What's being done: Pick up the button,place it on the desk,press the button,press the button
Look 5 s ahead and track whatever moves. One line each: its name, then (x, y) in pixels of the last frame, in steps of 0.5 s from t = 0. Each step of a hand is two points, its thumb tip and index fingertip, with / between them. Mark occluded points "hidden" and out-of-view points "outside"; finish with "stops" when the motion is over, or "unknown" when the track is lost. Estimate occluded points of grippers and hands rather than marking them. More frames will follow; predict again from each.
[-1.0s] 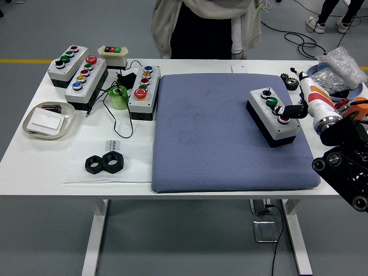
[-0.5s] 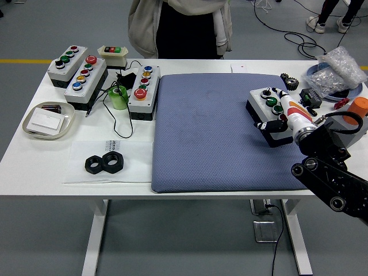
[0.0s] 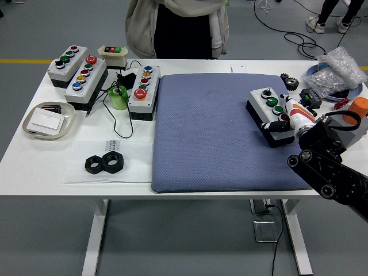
grey four-button control box: (273, 117) (278, 115) (274, 112) (243, 123) (229, 144) (232, 150) (235, 151) stops
white five-fingered robot hand: (262, 126)/(281, 96) (273, 126)/(289, 100) (275, 127)/(284, 96) (252, 140)/(246, 104) (240, 159)/(228, 125) (243, 165)/(226, 130) (244, 159)/(225, 116) (250, 137)/(238, 95) (262, 122)/(256, 100) (267, 134)/(256, 132) (266, 142)/(255, 137)

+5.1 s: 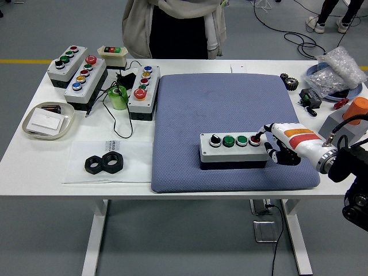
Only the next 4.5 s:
grey four-button control box: (235, 151) (235, 151) (235, 151) (235, 151) (235, 151) (235, 151) (235, 151) (235, 151) (235, 151) (278, 115)
white five-fingered robot hand: (266, 144)/(255, 138) (265, 137)/(254, 132) (251, 142)/(241, 137) (250, 145)/(240, 141) (256, 127)/(246, 118) (306, 67)/(309, 48) outside outside outside outside
human hand: outside outside outside outside outside outside outside (262, 3)/(263, 18) (228, 136)/(229, 162) (286, 90)/(261, 108)

